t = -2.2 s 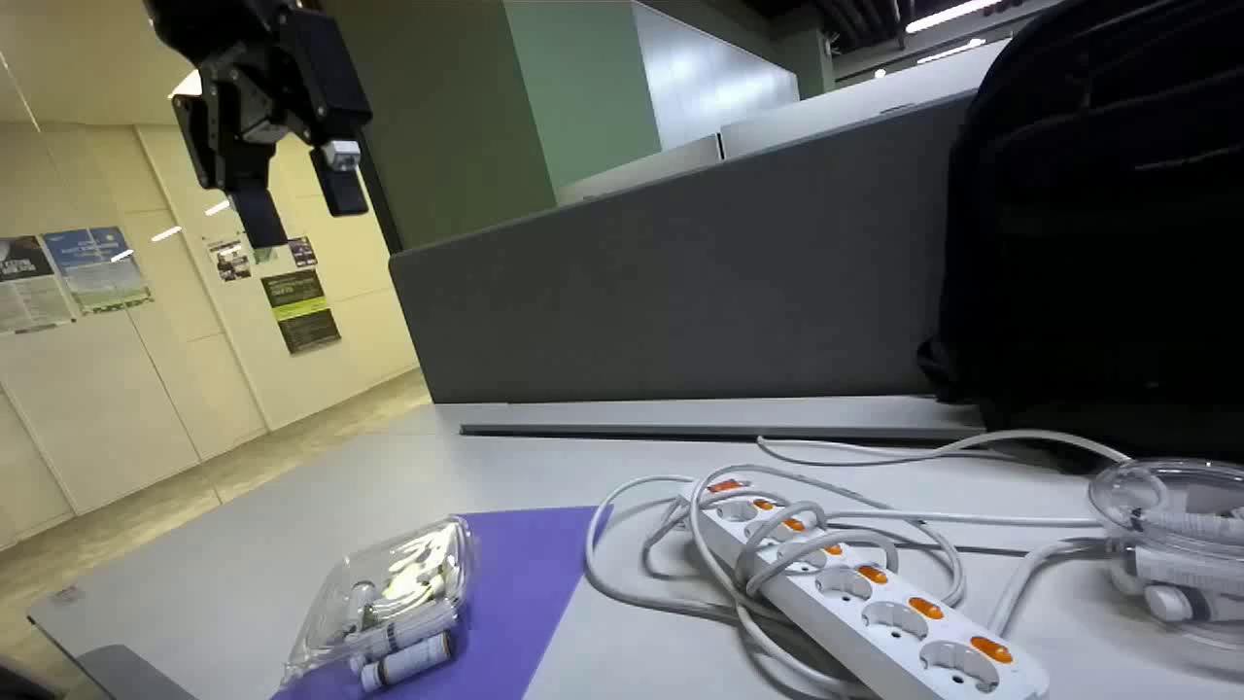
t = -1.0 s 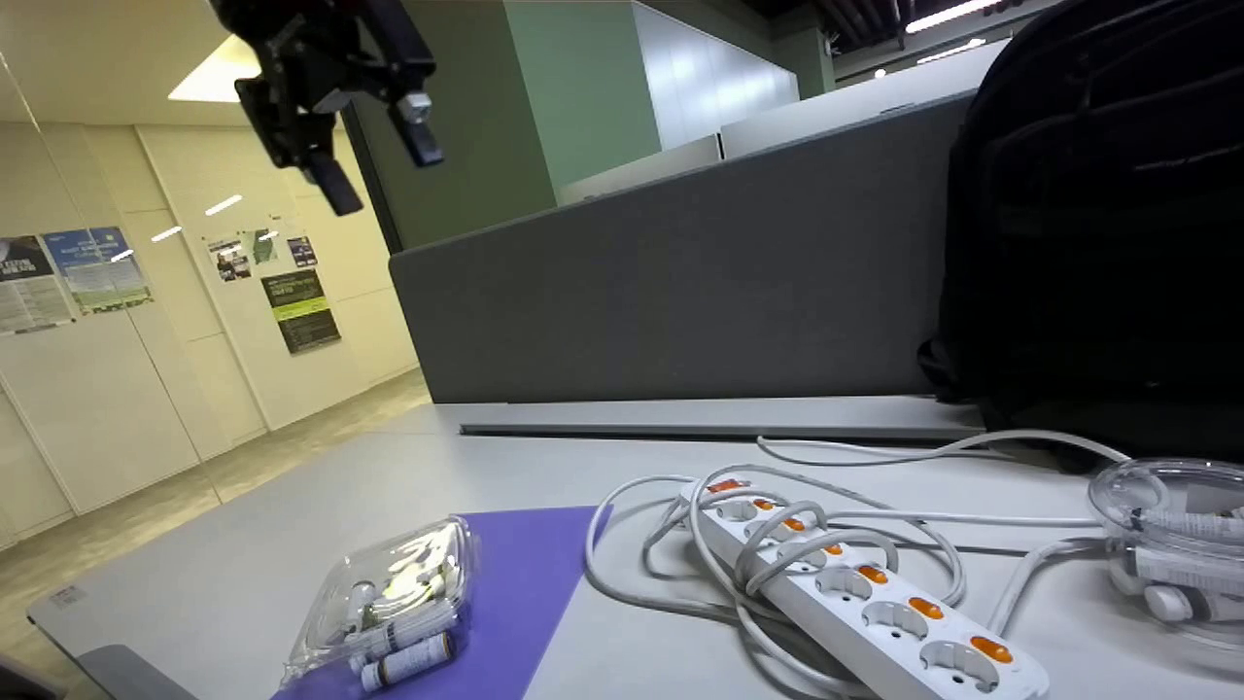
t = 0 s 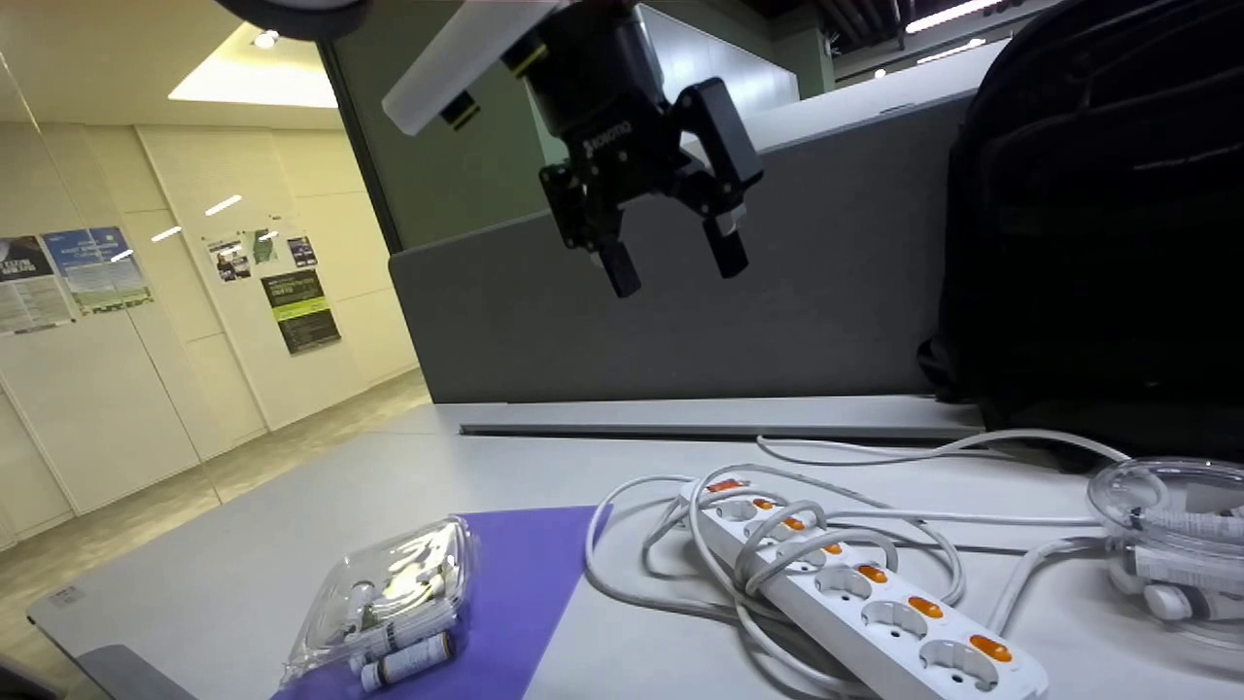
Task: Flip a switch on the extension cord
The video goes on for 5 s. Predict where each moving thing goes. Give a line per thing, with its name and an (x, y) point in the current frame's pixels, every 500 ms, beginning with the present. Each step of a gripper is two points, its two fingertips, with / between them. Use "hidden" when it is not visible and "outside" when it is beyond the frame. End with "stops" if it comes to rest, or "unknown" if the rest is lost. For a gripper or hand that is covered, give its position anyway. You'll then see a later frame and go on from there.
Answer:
gripper: (736, 272)/(637, 292) (742, 267)/(642, 289) (845, 328)/(723, 339) (904, 438)/(819, 427) (958, 503)/(940, 501) (931, 549)/(929, 548) (945, 573)/(944, 572) (946, 596)/(945, 596) (925, 593)/(923, 592) stops

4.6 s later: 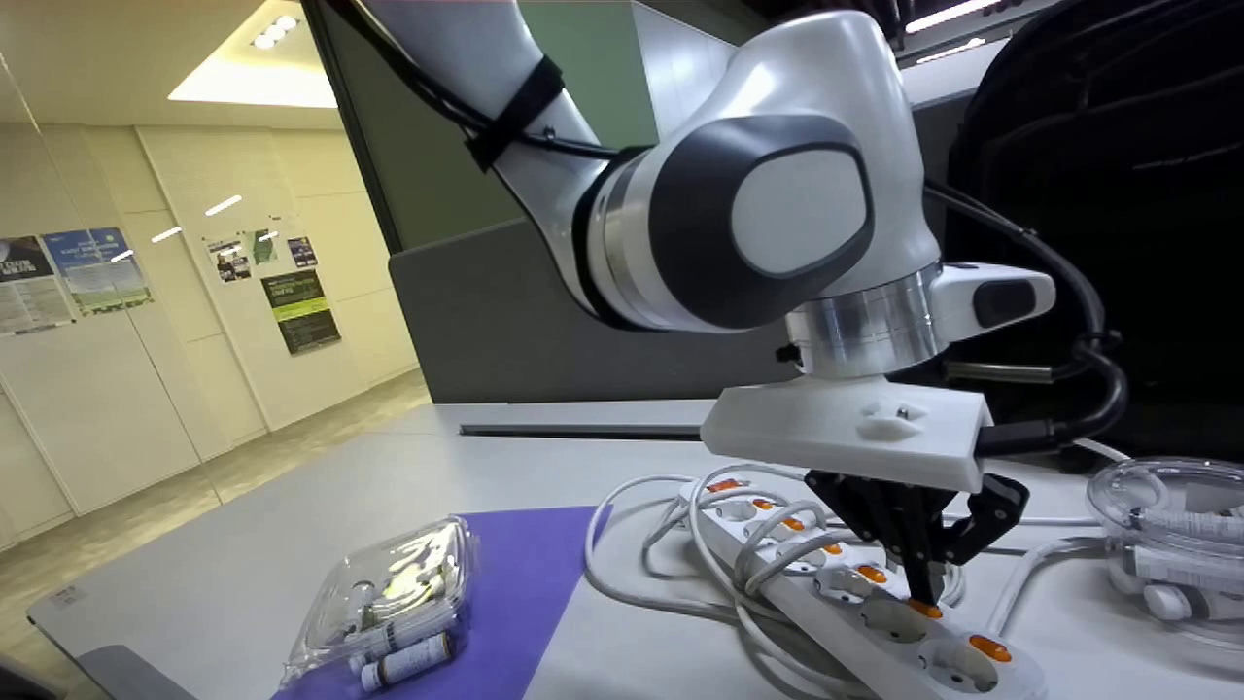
gripper: (933, 597)/(932, 597) (929, 599)/(928, 598) (932, 607)/(930, 607) (942, 605)/(940, 605) (954, 602)/(953, 602) (997, 609)/(996, 608) (987, 634)/(985, 634) (928, 578)/(927, 578) (944, 506)/(943, 505) (932, 572)/(931, 571) (903, 615)/(901, 615)

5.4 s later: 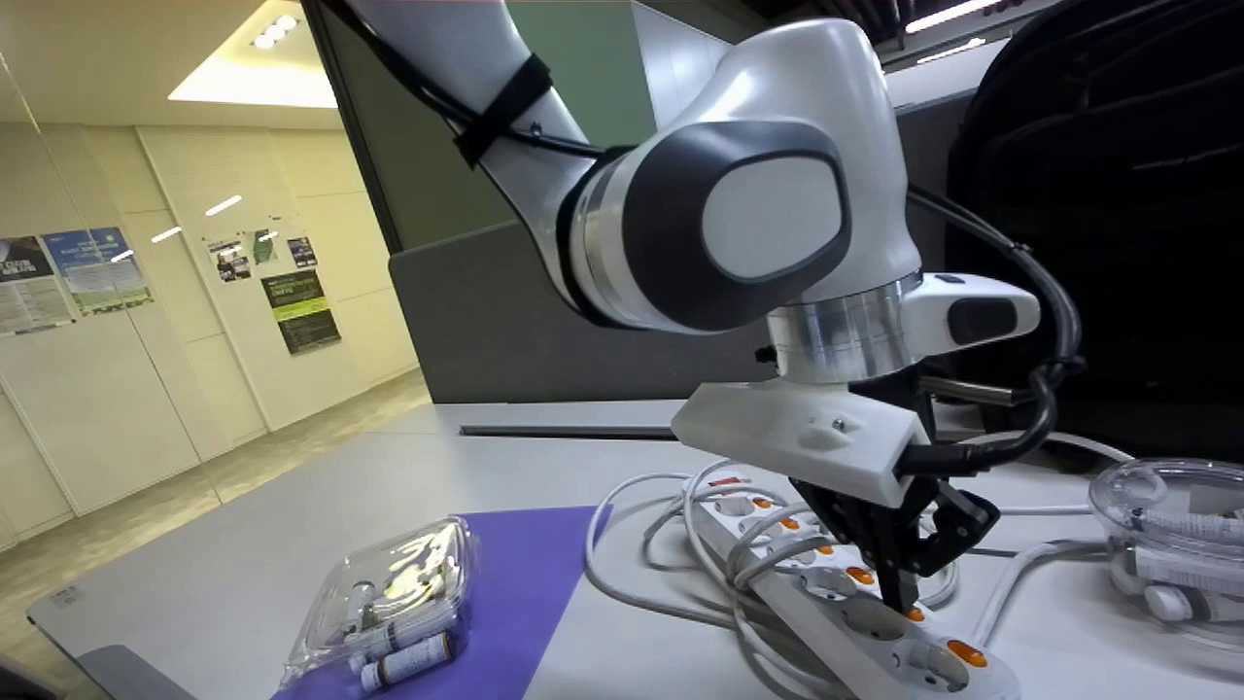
gripper: (906, 605)/(905, 604) (911, 599)/(910, 599) (919, 613)/(918, 612) (925, 612)/(923, 611) (925, 616)/(923, 615) (925, 619)/(924, 618) (925, 626)/(924, 625) (925, 627)/(924, 626) (921, 622)/(920, 621) (876, 570)/(875, 570) (908, 470)/(870, 459)

